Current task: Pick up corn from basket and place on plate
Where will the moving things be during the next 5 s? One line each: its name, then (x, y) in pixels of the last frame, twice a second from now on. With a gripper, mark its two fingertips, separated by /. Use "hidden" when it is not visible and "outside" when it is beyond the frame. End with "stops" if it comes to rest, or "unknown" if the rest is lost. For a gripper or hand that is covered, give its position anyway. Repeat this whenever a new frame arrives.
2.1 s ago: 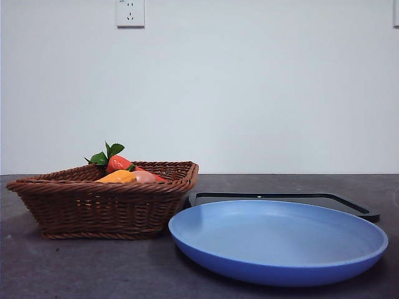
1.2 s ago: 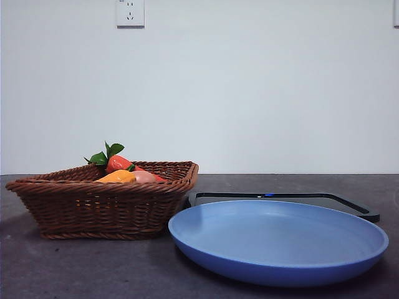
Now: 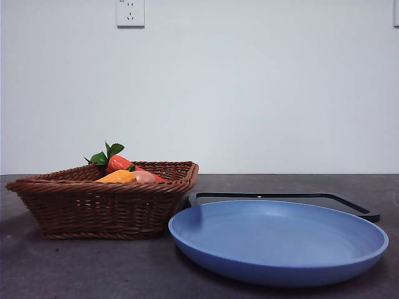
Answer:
blue plate: (278, 242) (278, 242) (278, 242) (274, 242) (301, 200) (327, 139) (330, 119) (330, 119) (315, 130) (282, 152) (278, 151)
orange corn cob: (115, 182) (115, 182) (115, 182) (115, 182) (115, 182) (115, 182) (116, 182) (119, 182) (148, 149) (216, 98) (255, 129)
left gripper: outside outside outside outside (47, 104)/(90, 82) (75, 144)/(118, 132) (97, 179)/(140, 176) (105, 186)/(141, 184) (137, 152)/(168, 148) (207, 97)/(244, 90) (243, 128)/(281, 120)
right gripper: outside (359, 135)/(392, 154) (340, 204)/(367, 214) (338, 228)/(349, 232) (370, 179)/(378, 183) outside outside outside outside (348, 151)/(355, 155) (344, 152)/(350, 156)

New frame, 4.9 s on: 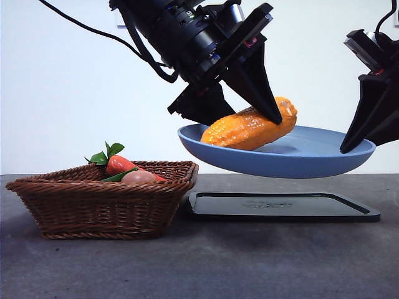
blue plate: (277, 151) (281, 153) (288, 162) (280, 185) (276, 195) stops
orange corn cob: (250, 126) (269, 137) (300, 157) (288, 180) (282, 189) stops
left gripper: (242, 126)/(279, 121) (244, 123)/(285, 106) (238, 49)/(272, 15) (227, 17)/(256, 4) (222, 2)/(249, 0) (220, 5)/(248, 0) (199, 24)/(225, 0) (206, 15)/(230, 0) (214, 5)/(238, 0) outside outside
right gripper: (343, 151)/(349, 156) (346, 154)/(353, 158) (353, 158)/(359, 163) (337, 183)/(343, 187) (325, 190)/(337, 202) (350, 116)/(368, 129) (366, 15)/(387, 34) (375, 40)/(395, 57) (365, 55)/(398, 64) (342, 37)/(398, 16) (332, 26)/(398, 1)

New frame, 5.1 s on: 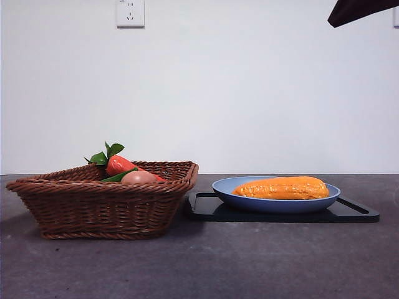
right gripper: (331, 24)/(398, 0) (325, 16)/(393, 0) (325, 16)/(393, 0) (325, 16)/(393, 0) (325, 16)/(393, 0) (330, 15)/(394, 0) (361, 7)/(398, 0) outside outside outside outside

